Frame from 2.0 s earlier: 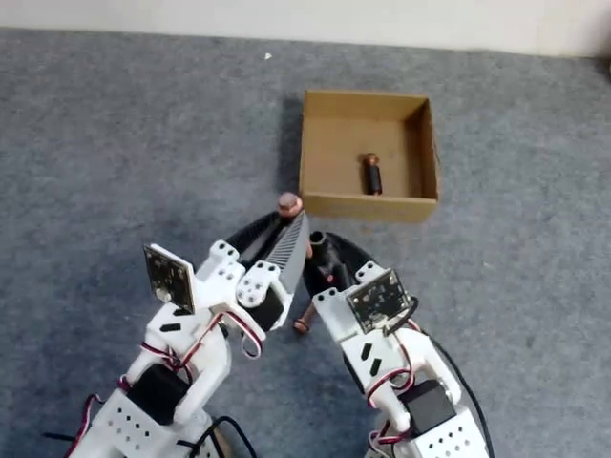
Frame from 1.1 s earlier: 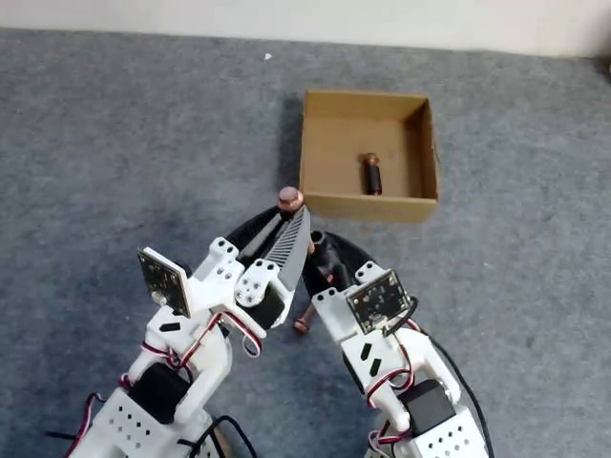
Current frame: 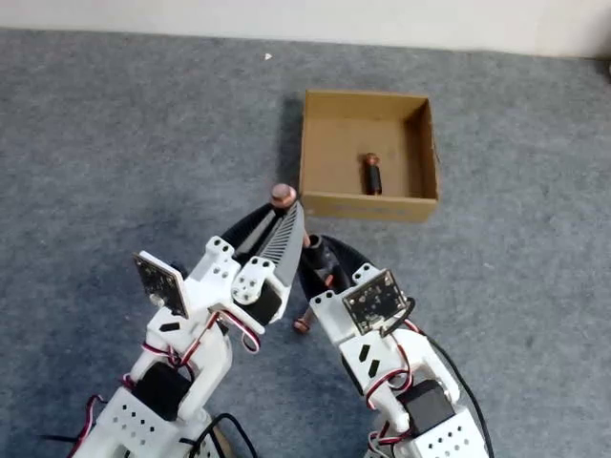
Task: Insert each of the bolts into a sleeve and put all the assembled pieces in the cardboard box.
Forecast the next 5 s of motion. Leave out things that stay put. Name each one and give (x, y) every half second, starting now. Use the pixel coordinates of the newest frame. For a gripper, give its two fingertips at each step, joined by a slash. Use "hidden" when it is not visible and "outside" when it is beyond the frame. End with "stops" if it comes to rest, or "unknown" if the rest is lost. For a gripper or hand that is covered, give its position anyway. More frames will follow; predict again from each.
copper bolt: (294, 219) (301, 227) (310, 236) (321, 250) (326, 254) (350, 245) (367, 215) (369, 175) (366, 145) (339, 157) (311, 168)
black sleeve: (317, 252) (316, 254) (317, 255) (323, 254) (326, 253) (350, 244) (367, 214) (369, 174) (366, 145) (339, 158) (311, 172)
left gripper: (276, 201)/(298, 199) (284, 211)/(306, 210) (290, 222)/(313, 224) (287, 240)/(319, 249) (263, 239)/(280, 244) (220, 253)/(224, 252) (202, 265)/(205, 263) stops
right gripper: (301, 252)/(323, 236) (301, 254)/(322, 238) (303, 254)/(322, 239) (308, 252)/(330, 236) (310, 250)/(334, 235) (335, 239)/(361, 229) (354, 209)/(379, 203) (357, 171)/(381, 165) (358, 144)/(383, 139) (353, 165)/(381, 159) (347, 186)/(380, 179)

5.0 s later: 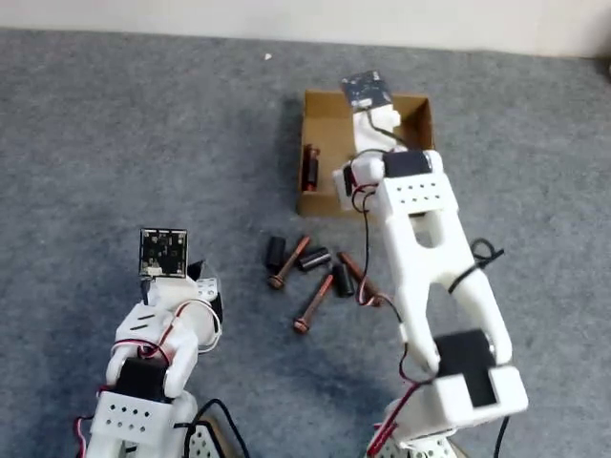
black sleeve: (343, 280) (343, 280) hidden hidden hidden hidden (417, 247) (426, 244) (430, 244) stops
left gripper: (202, 261)/(206, 260) (202, 261)/(206, 260) (202, 261)/(206, 260) (202, 261)/(206, 260) (200, 260)/(203, 260) (205, 269)/(209, 270) (220, 276)/(226, 280) (276, 280)/(284, 293) (299, 286)/(310, 302) (300, 294)/(314, 309) (298, 296)/(314, 309)
right gripper: (347, 186)/(380, 179) (331, 250)/(358, 241) (328, 281)/(355, 272) (334, 282)/(352, 277) (342, 266)/(361, 260) (375, 255)/(397, 254) (404, 244)/(429, 249) (412, 241)/(437, 248) (416, 239)/(442, 247) stops

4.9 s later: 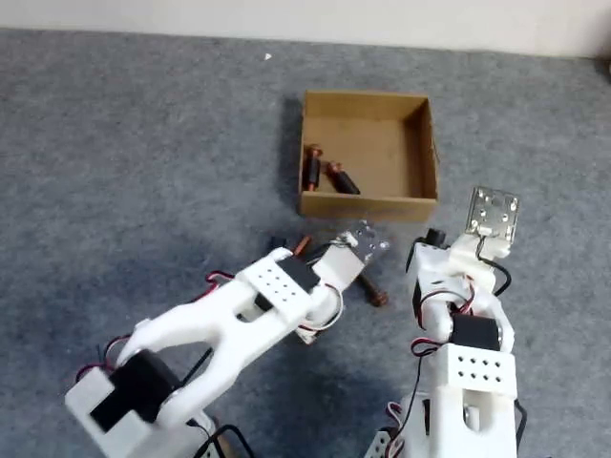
copper bolt: hidden hidden hidden hidden (212, 229) (227, 237) (232, 239) stops
left gripper: (302, 300)/(318, 314) (282, 281)/(296, 291) (263, 261)/(274, 268) (234, 242)/(245, 242) (213, 238)/(228, 229) (191, 236)/(200, 231) (199, 230)/(206, 236) (215, 222)/(221, 240) (224, 222)/(227, 259) (227, 225)/(230, 268) (233, 231)/(238, 257)

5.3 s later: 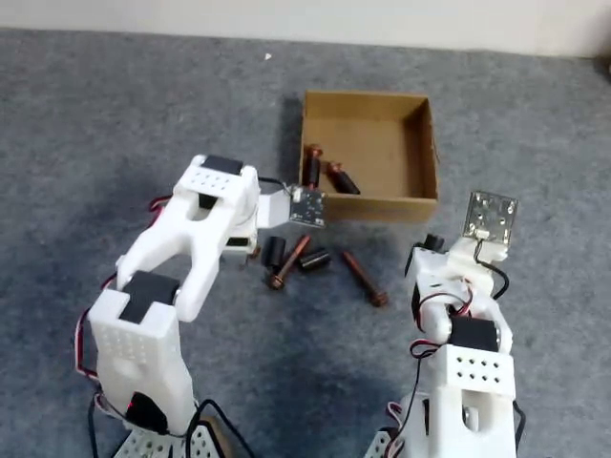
copper bolt: (233, 240) hidden hidden hidden (232, 225) (250, 233) (267, 224) (284, 216) (289, 220) (295, 227) (289, 223)
black sleeve: (431, 249) (429, 249) (427, 249) (424, 249) (413, 240) (382, 239) (349, 249) (317, 258) (315, 252) stops
left gripper: (239, 236)/(243, 256) (235, 228)/(240, 244) (230, 220)/(237, 233) (223, 215)/(231, 222) (228, 223)/(243, 223) (241, 223)/(264, 225) (252, 212)/(276, 212) (264, 200)/(287, 198) (269, 204)/(292, 202) (276, 210)/(298, 210) (280, 222)/(310, 227)
right gripper: (416, 244)/(443, 253) (415, 245)/(441, 253) (413, 245)/(440, 252) (410, 244)/(436, 252) (400, 236)/(426, 242) (369, 238)/(394, 239) (337, 248)/(361, 243) (304, 258)/(327, 247) (300, 251)/(323, 238) stops

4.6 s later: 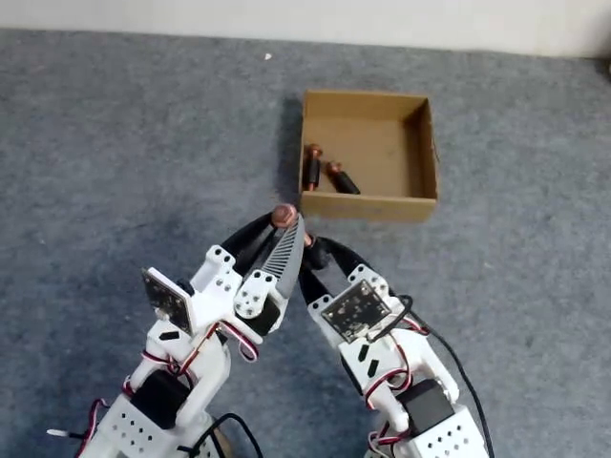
copper bolt: (296, 229) (287, 222) (280, 213) (278, 199) (278, 195) (280, 190) (272, 194) (265, 198) stops
black sleeve: (316, 253) (315, 252) (314, 248) (311, 233) (315, 229) (307, 231) (307, 233) (306, 235) (301, 237) (304, 236) (306, 235)
left gripper: (277, 212)/(300, 212) (281, 224)/(312, 230) (284, 231)/(322, 243) (279, 219)/(319, 234) (244, 202)/(292, 215) (240, 195)/(282, 198) (247, 195)/(278, 198) (252, 195)/(271, 197) (250, 193)/(259, 196) (252, 197)/(272, 200) (253, 201)/(284, 205)
right gripper: (302, 253)/(322, 238) (301, 252)/(321, 237) (301, 249)/(320, 233) (300, 232)/(320, 217) (299, 230)/(321, 212) (293, 229)/(315, 214) (292, 232)/(313, 217) stops

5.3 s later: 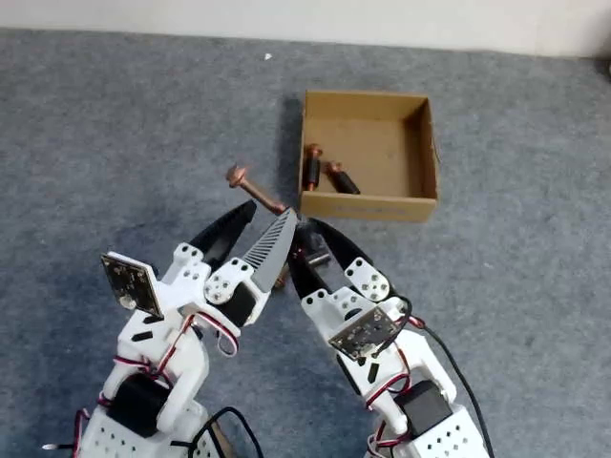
copper bolt: (264, 197) (259, 199) (255, 202) (254, 207) (257, 216) (258, 221) (253, 224) (259, 234) (290, 234) (341, 212) (354, 221)
black sleeve: (307, 235) (302, 237) (296, 239) (291, 241) (289, 244) (288, 244) (285, 239) (280, 246) (294, 237) (341, 214) (354, 223)
left gripper: (254, 203)/(291, 208) (245, 200)/(283, 200) (236, 196)/(276, 193) (236, 194)/(271, 189) (251, 194)/(270, 193) (260, 195)/(269, 195) (259, 197)/(266, 198) (263, 203)/(273, 203) (255, 216)/(300, 226) (177, 199)/(212, 203) (164, 216)/(170, 215)
right gripper: (291, 234)/(311, 219) (286, 237)/(306, 221) (282, 240)/(300, 224) (278, 243)/(296, 227) (277, 245)/(293, 228) (276, 246)/(292, 227) (275, 244)/(292, 220) (269, 251)/(288, 226) (281, 241)/(303, 217) (328, 210)/(354, 198) (341, 215)/(365, 208)

